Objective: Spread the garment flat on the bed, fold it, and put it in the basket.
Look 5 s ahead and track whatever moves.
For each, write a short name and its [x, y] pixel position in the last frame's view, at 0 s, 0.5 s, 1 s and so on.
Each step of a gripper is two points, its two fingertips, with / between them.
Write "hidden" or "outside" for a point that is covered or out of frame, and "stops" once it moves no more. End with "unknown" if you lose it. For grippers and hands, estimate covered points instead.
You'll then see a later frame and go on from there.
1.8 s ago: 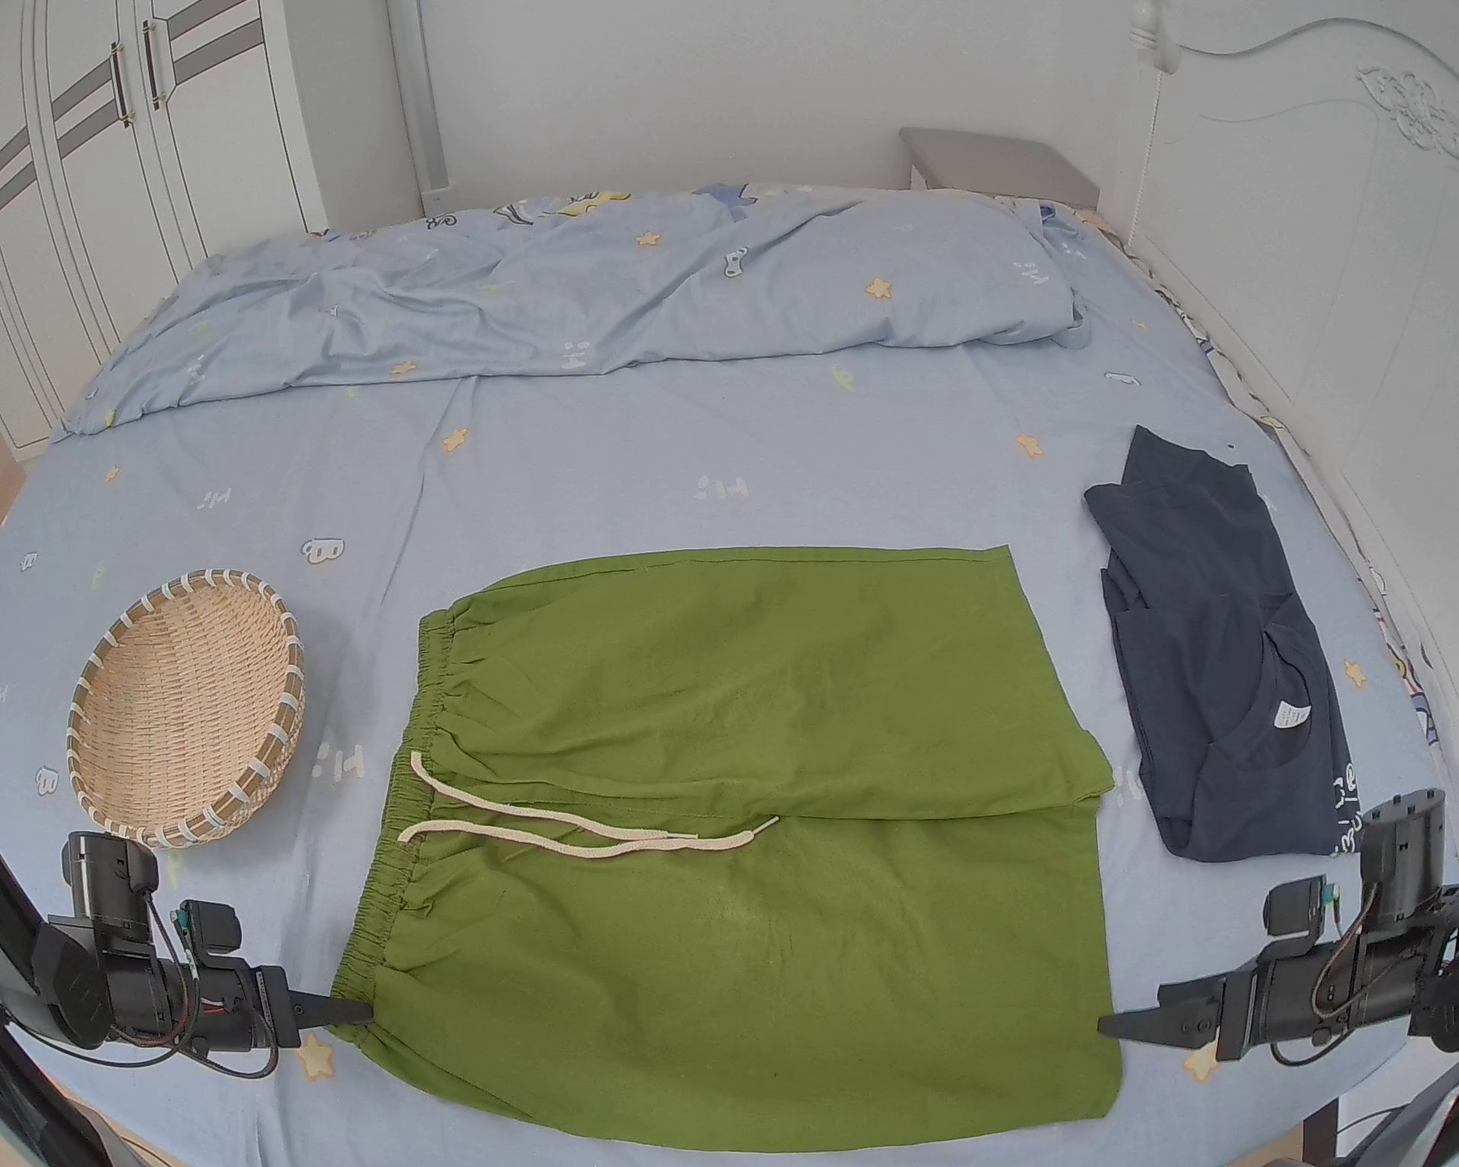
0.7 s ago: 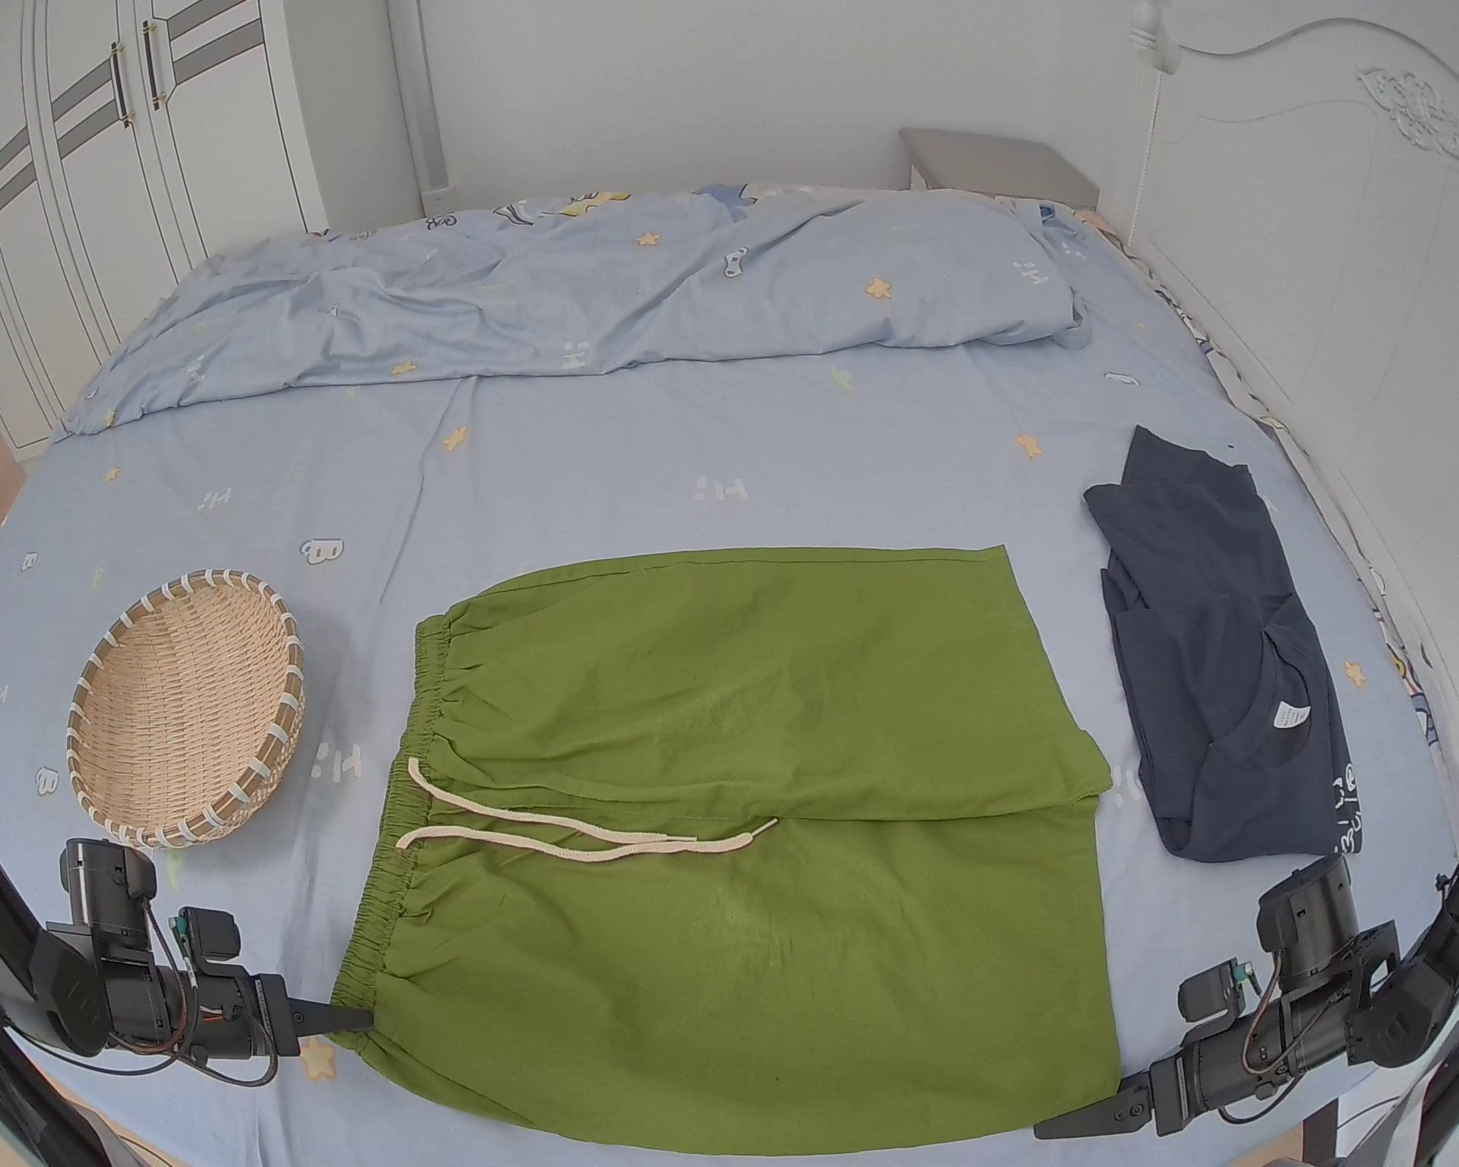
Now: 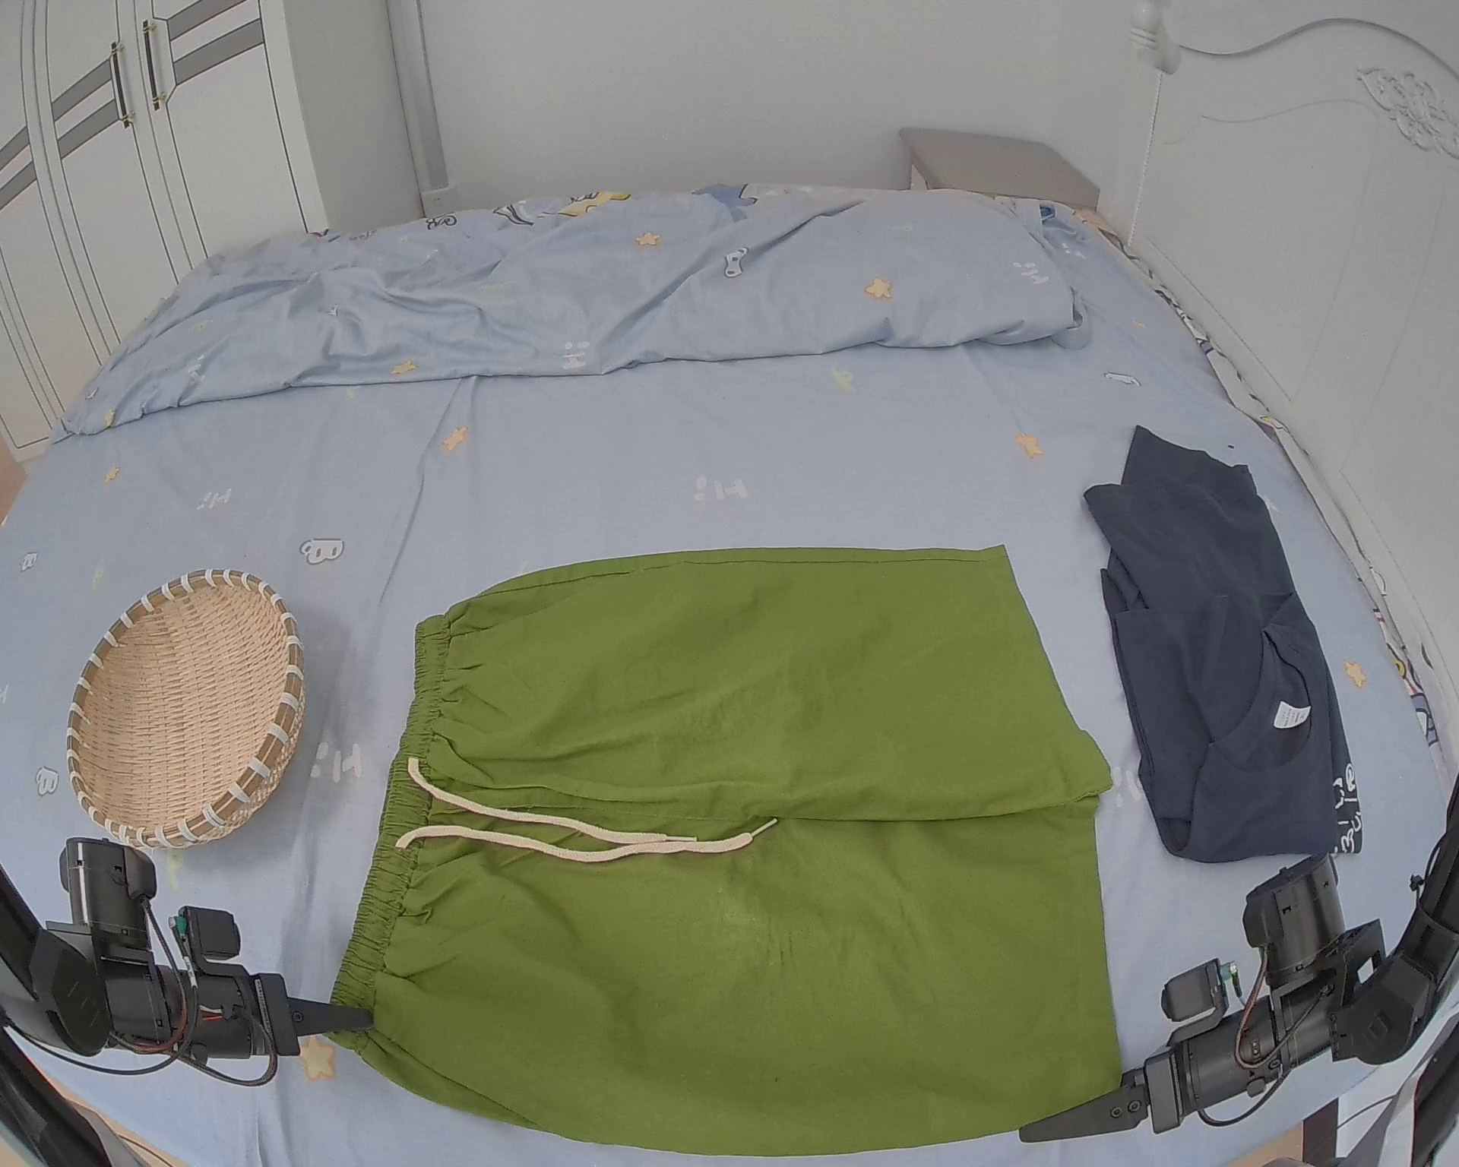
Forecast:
green drawstring shorts: [743, 848] [745, 850] [748, 852] [750, 849] [751, 806] [752, 724] [755, 704] [782, 666] [768, 661] [766, 672] [762, 680]
robot's left gripper: [355, 1009]/[361, 1009] [352, 1006]/[357, 1005] [354, 1019]/[359, 1018] [356, 993]/[361, 990] [312, 819]/[317, 813] [309, 660]/[314, 653] [354, 621]/[359, 613] [369, 591]/[374, 583] [378, 582]/[383, 574] [385, 599]/[390, 591] [398, 613]/[404, 605]
robot's right gripper: [1016, 1135]/[1059, 1106] [1074, 1132]/[1078, 1131] [1091, 1124]/[1095, 1123] [1104, 1111]/[1108, 1109] [1177, 958]/[1178, 955] [1193, 824]/[1194, 824] [1135, 642]/[1138, 645] [1084, 495]/[1089, 500] [1046, 489]/[1051, 494] [1037, 505]/[1041, 509] [1021, 527]/[1026, 531]

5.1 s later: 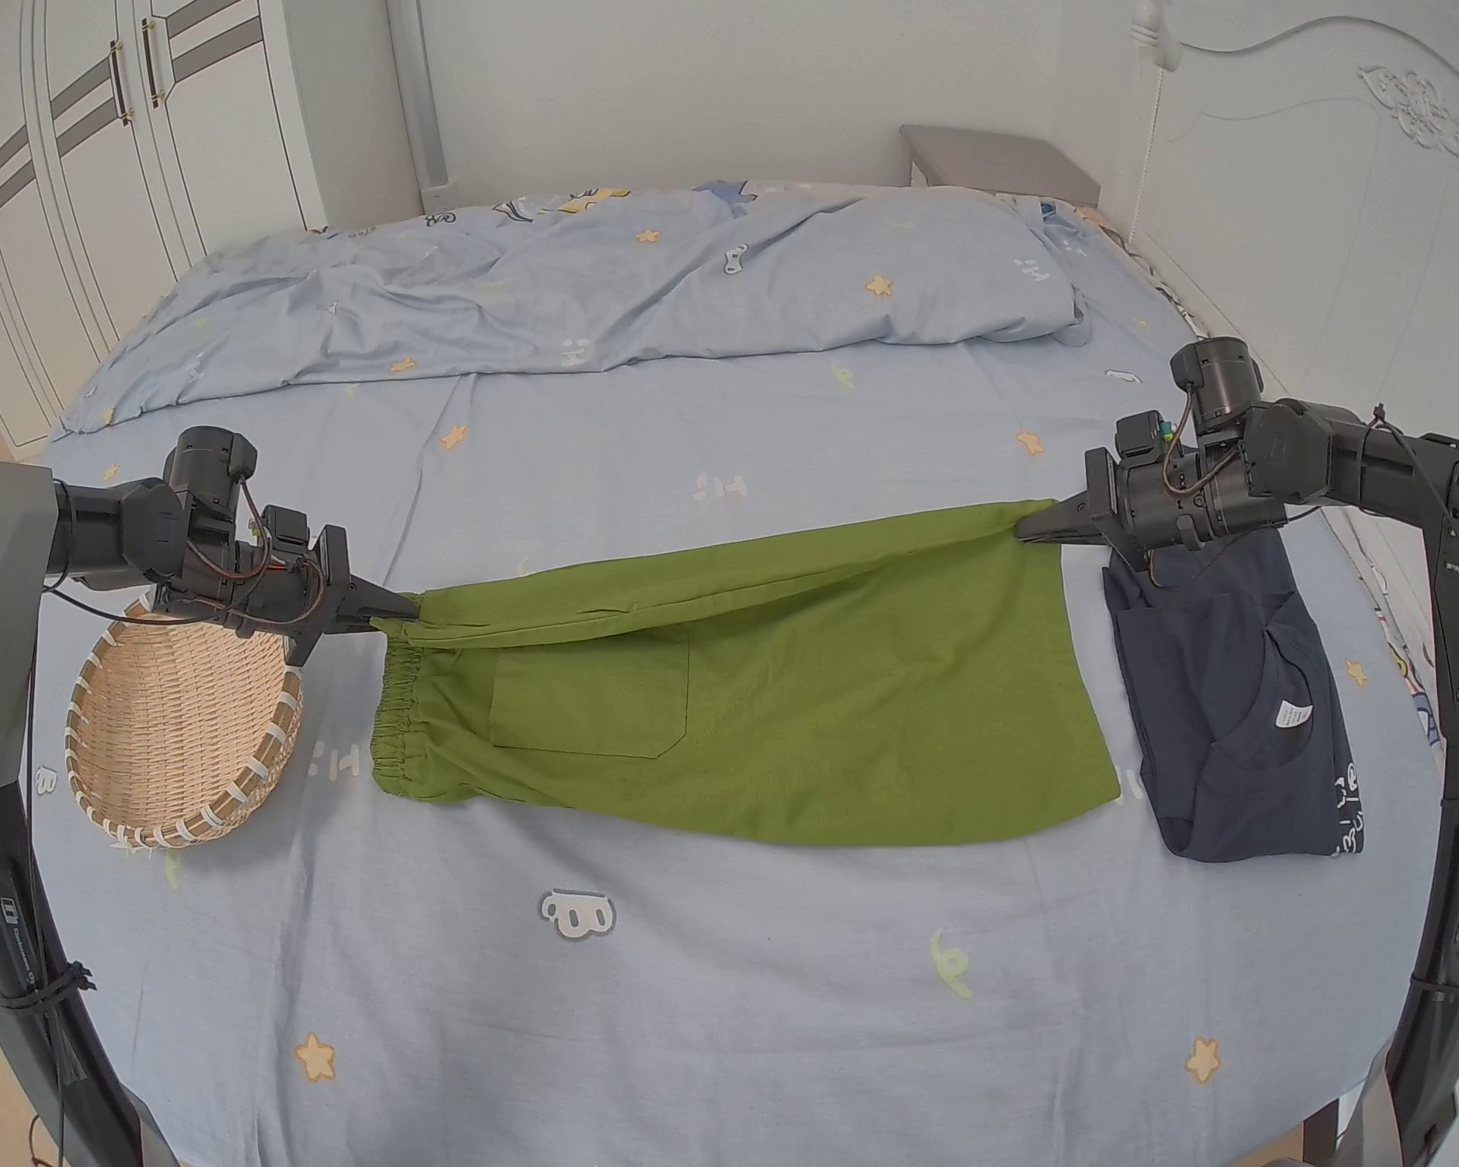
green drawstring shorts: [761, 682] [750, 695] [750, 695] [750, 695] [750, 695] [747, 695] [740, 693] [734, 692] [730, 695] [733, 705] [735, 716]
robot's left gripper: [401, 613]/[406, 606] [400, 642]/[451, 576] [396, 693]/[449, 636] [397, 749]/[451, 706] [412, 749]/[459, 695] [428, 724]/[438, 711] [408, 710]/[415, 701] [402, 695]/[409, 685] stops
robot's right gripper: [1017, 534]/[1022, 537] [972, 546]/[1025, 587] [994, 612]/[1049, 654] [1062, 665]/[1110, 698] [1079, 650]/[1125, 682] [1082, 647]/[1127, 679] [1069, 669]/[1117, 700] [1033, 732]/[1085, 759] [1006, 751]/[1056, 780] [1012, 726]/[1037, 764] [1032, 743]/[1035, 747]

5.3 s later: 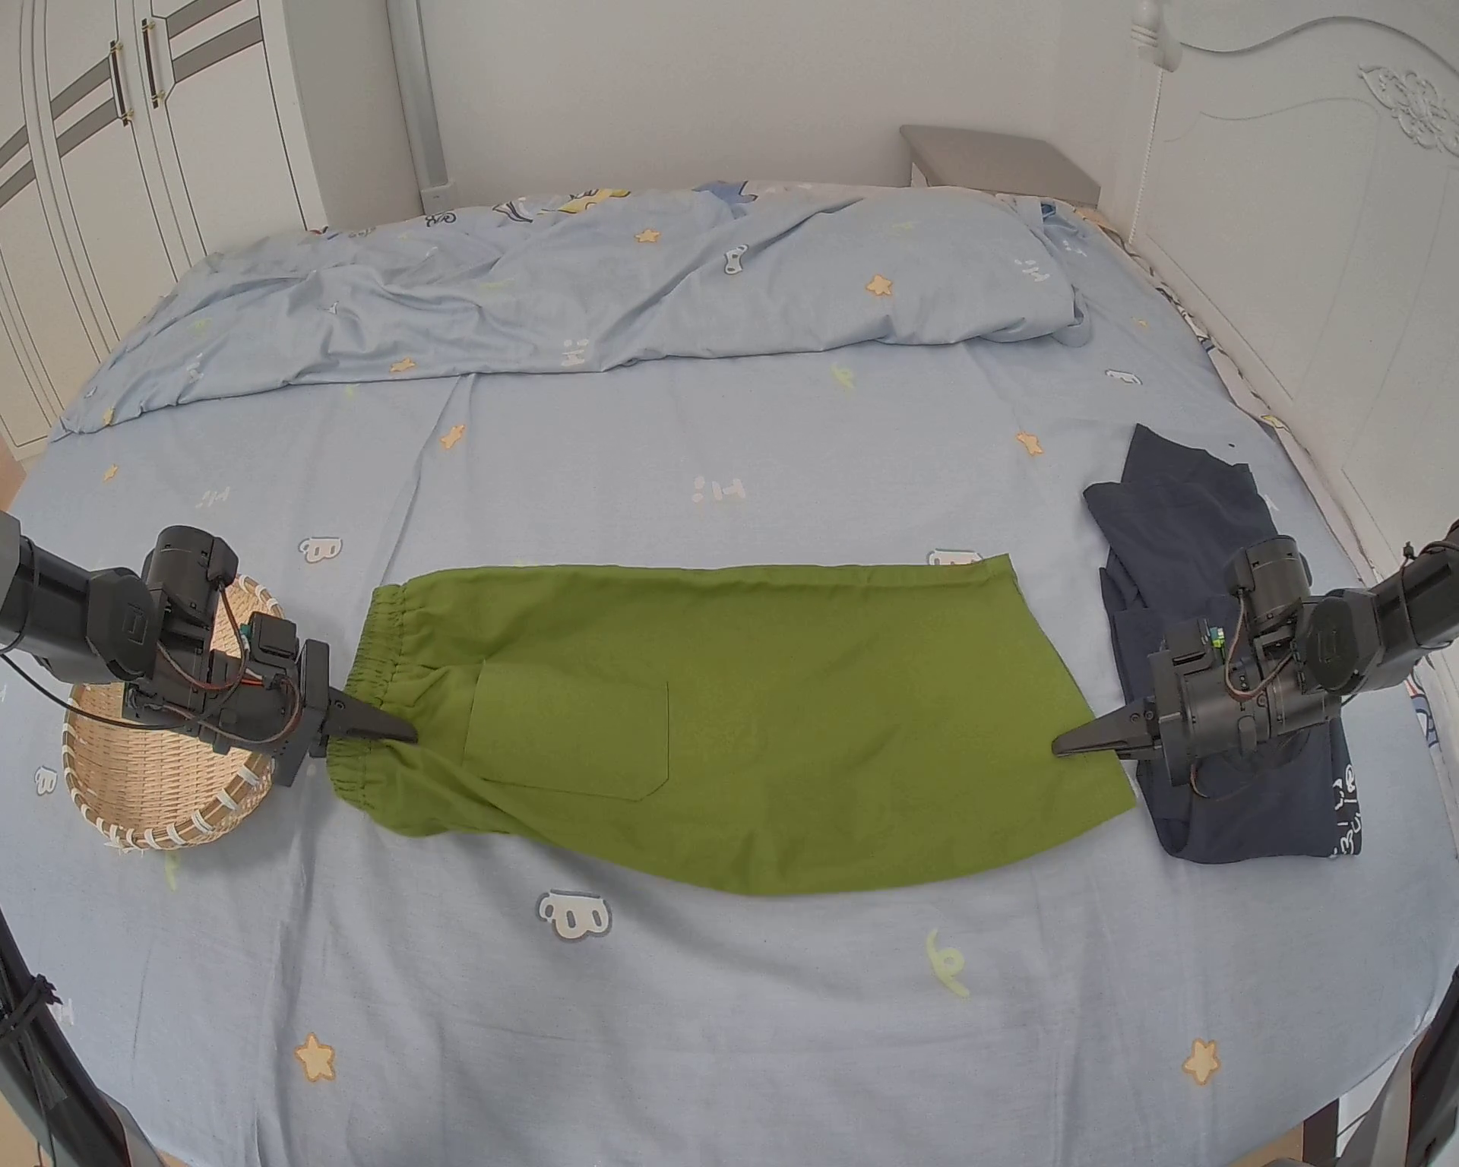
green drawstring shorts: [736, 722] [733, 829] [729, 935] [700, 944] [643, 944] [635, 935] [656, 918] [723, 913] [788, 936] [796, 945] [803, 953]
robot's left gripper: [398, 737]/[405, 727] [353, 868]/[360, 861] [355, 954]/[363, 951] [323, 942]/[332, 940] [257, 909]/[267, 907] [253, 886]/[265, 886] [342, 841]/[357, 847] [532, 850]/[554, 865] [728, 930]/[754, 950] [817, 935]/[908, 996] [966, 839]/[1151, 917]
robot's right gripper: [1050, 747]/[1052, 751] [1099, 901]/[1101, 904] [1093, 993]/[1095, 994] [1081, 965]/[1114, 966] [1093, 833]/[1160, 827] [1090, 791]/[1155, 780] [1094, 784]/[1159, 775] stops

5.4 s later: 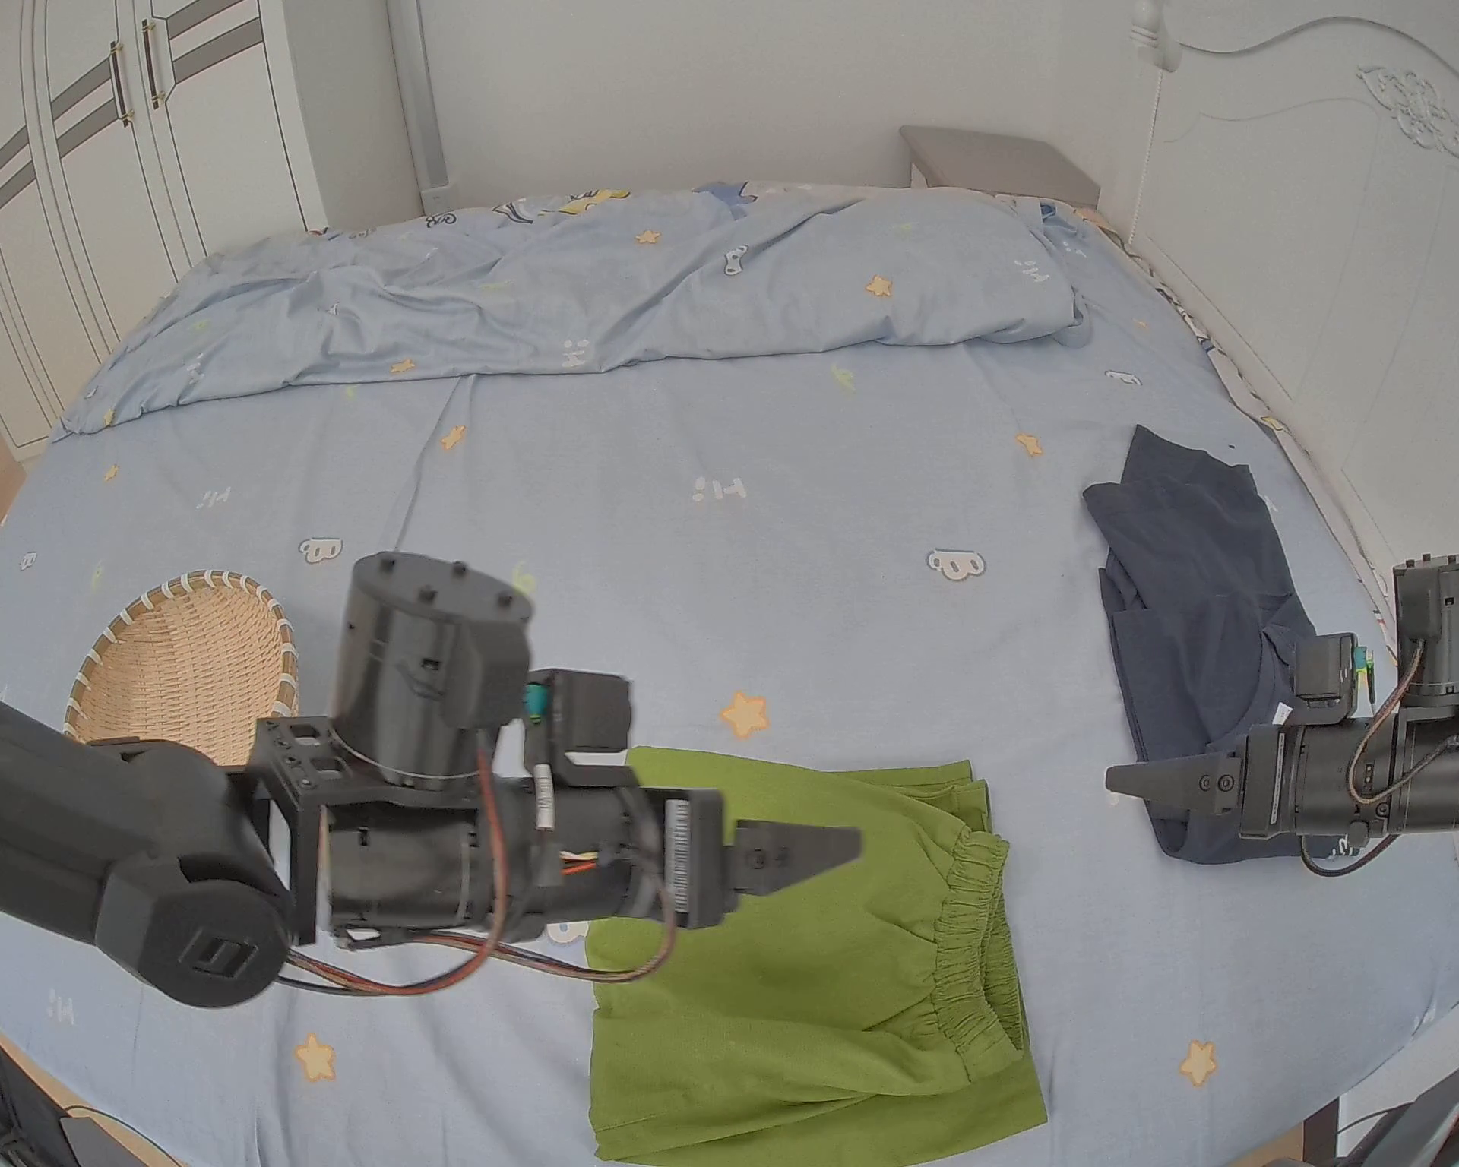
green drawstring shorts: [809, 960] [809, 960] [809, 960] [818, 962] [793, 956] [645, 891] [524, 814] [517, 799] [552, 816] [586, 833] [589, 722]
robot's left gripper: [709, 820]/[848, 831] [555, 880]/[645, 859] [627, 934]/[718, 921] [682, 963]/[770, 947] [703, 956]/[711, 954] [562, 893]/[570, 890] [451, 722]/[458, 718] [454, 723]/[461, 719] [482, 762]/[490, 759] [543, 790]/[552, 789] [571, 628]/[580, 629]
robot's right gripper: [1104, 778]/[1170, 769] [1115, 776]/[1178, 762] [1112, 784]/[1176, 768] [1110, 788]/[1173, 771] [1108, 789]/[1171, 773] [1108, 791]/[1171, 775] [1093, 806]/[1159, 788] stops

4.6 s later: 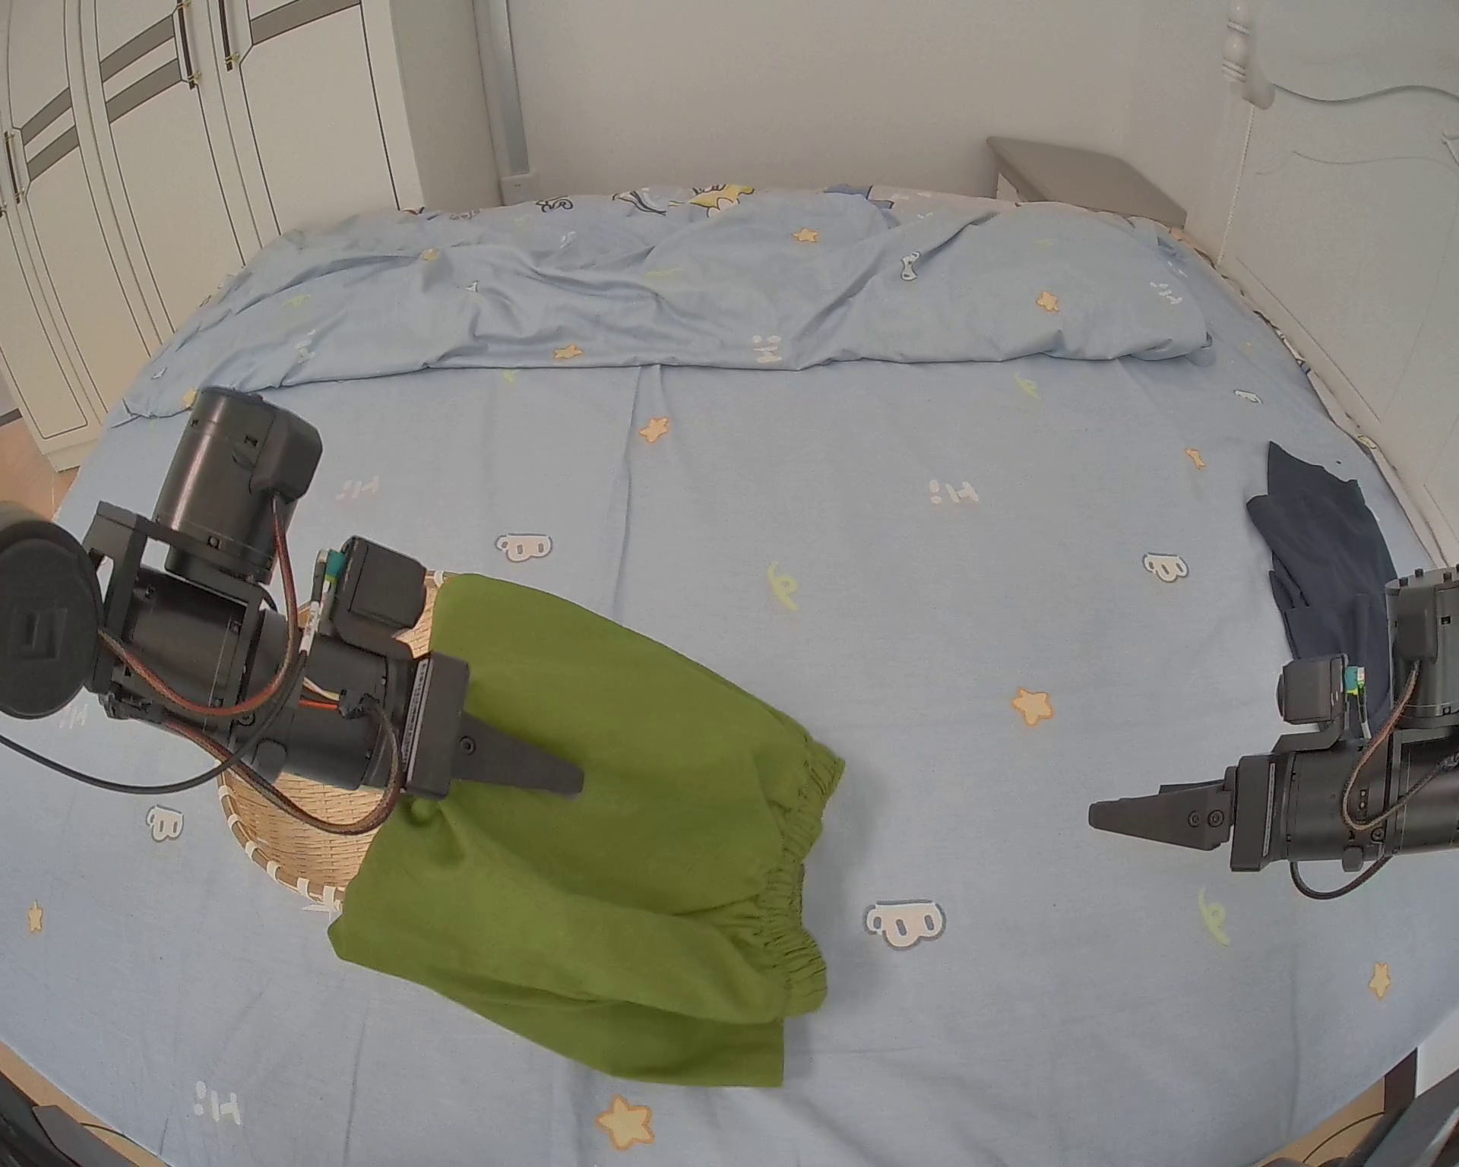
green drawstring shorts: [593, 837] [588, 693] [433, 595] [419, 704] [422, 727] stops
robot's left gripper: [564, 766]/[573, 766] [542, 565]/[550, 564] [362, 471]/[368, 468] [304, 649]/[310, 645] [331, 737]/[336, 733] [344, 768]/[350, 764] [303, 790]/[374, 747] [223, 740]/[301, 699] [100, 852]/[169, 871] [83, 997]/[165, 1047] [27, 959]/[127, 1001]
robot's right gripper: [1089, 813]/[1156, 794] [1093, 809]/[1159, 791] [1094, 807]/[1160, 789] [1098, 809]/[1162, 787] [1094, 829]/[1157, 799] [1093, 831]/[1156, 801] [1092, 831]/[1156, 801] [1118, 846]/[1181, 811] [1267, 995]/[1316, 917] [1336, 1084]/[1391, 1003] [1364, 1048]/[1432, 985]

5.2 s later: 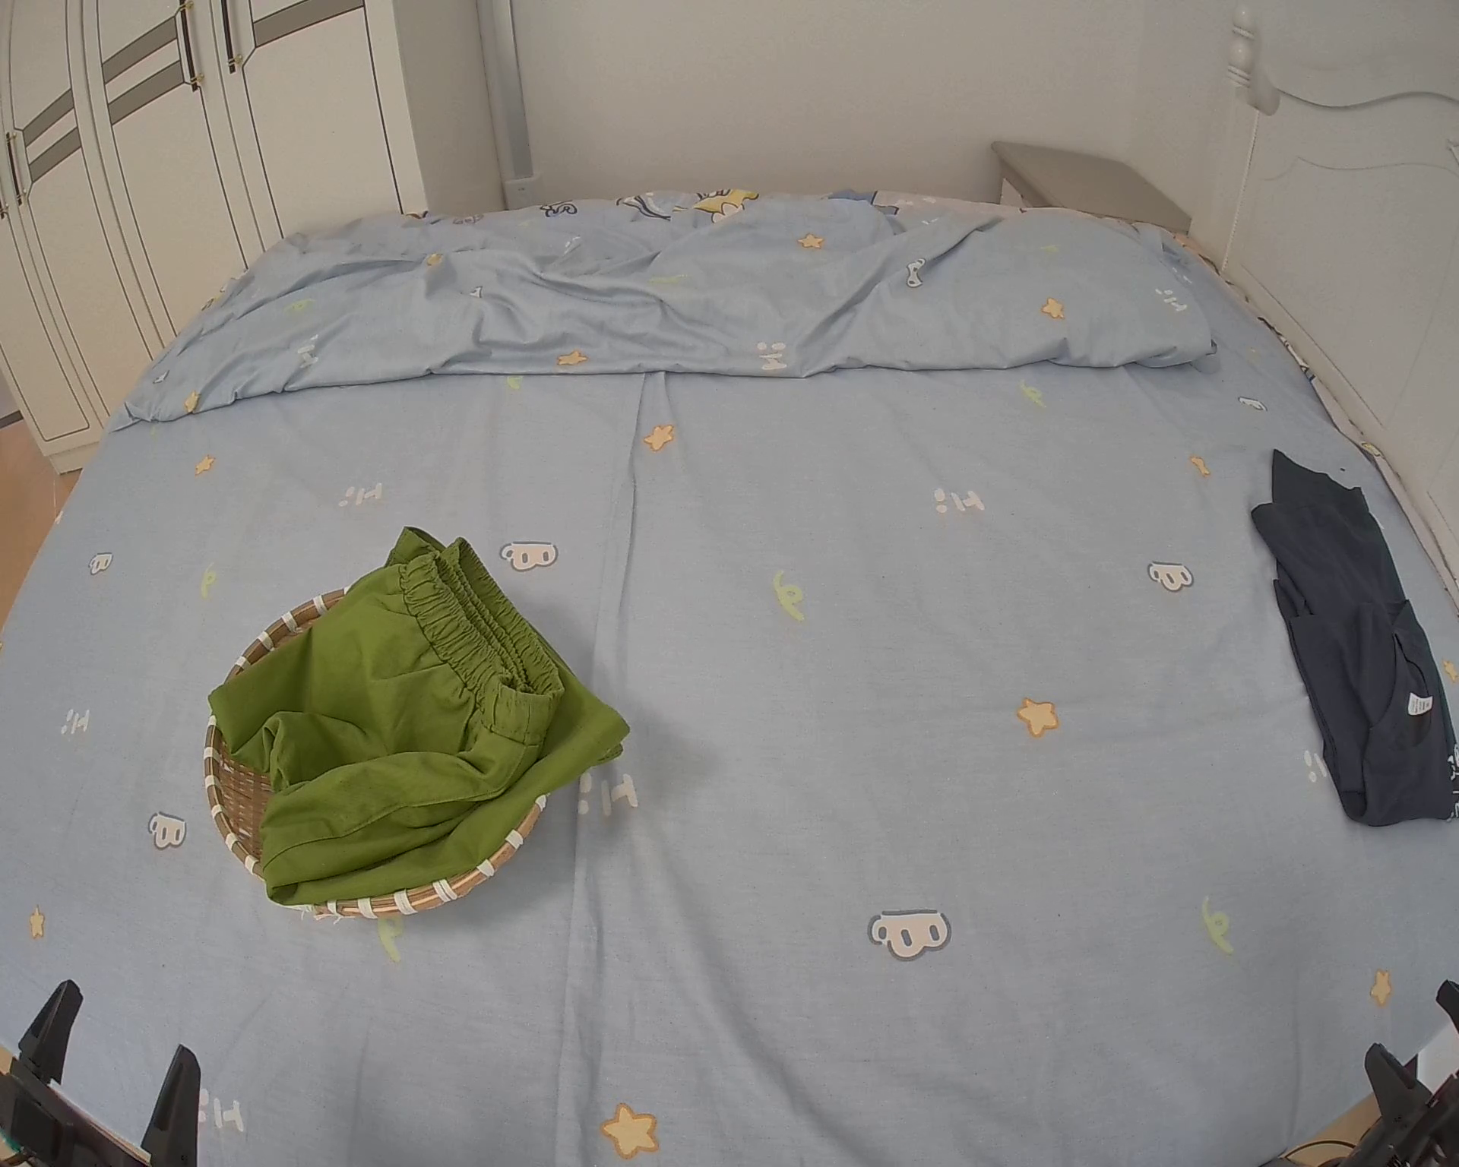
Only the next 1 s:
robot's right gripper: [1366, 1050]/[1436, 988] [1381, 1030]/[1453, 995] [1416, 989]/outside

